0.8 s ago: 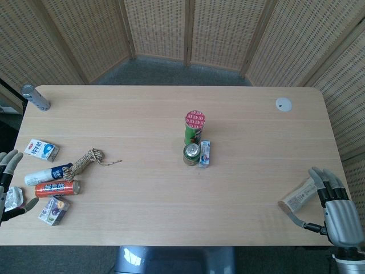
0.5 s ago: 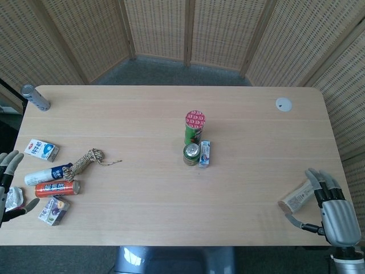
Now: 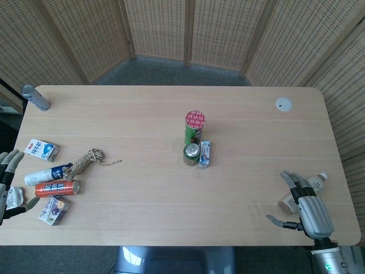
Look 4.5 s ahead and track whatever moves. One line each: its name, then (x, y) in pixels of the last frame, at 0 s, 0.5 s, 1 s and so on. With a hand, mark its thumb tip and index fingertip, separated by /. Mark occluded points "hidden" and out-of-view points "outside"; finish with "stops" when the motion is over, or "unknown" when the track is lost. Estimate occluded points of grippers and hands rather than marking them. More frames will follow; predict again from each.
small blue and white carton: (205, 154) (205, 154) (205, 154) (205, 154) (205, 154) (205, 154) (204, 154) (204, 157) (203, 161) (203, 165)
left robot hand: (39, 197)/(24, 152) (40, 195)/(26, 151) (40, 193)/(27, 150) (40, 192)/(28, 149) (39, 191)/(26, 148) stops
right robot hand: (266, 216)/(281, 173) (236, 199)/(247, 160) (212, 183)/(220, 148) (197, 174)/(206, 141) (190, 169)/(200, 136) (188, 165)/(201, 133) (184, 168)/(198, 136) (184, 167)/(193, 144) (184, 168)/(191, 147) (185, 165)/(191, 143)

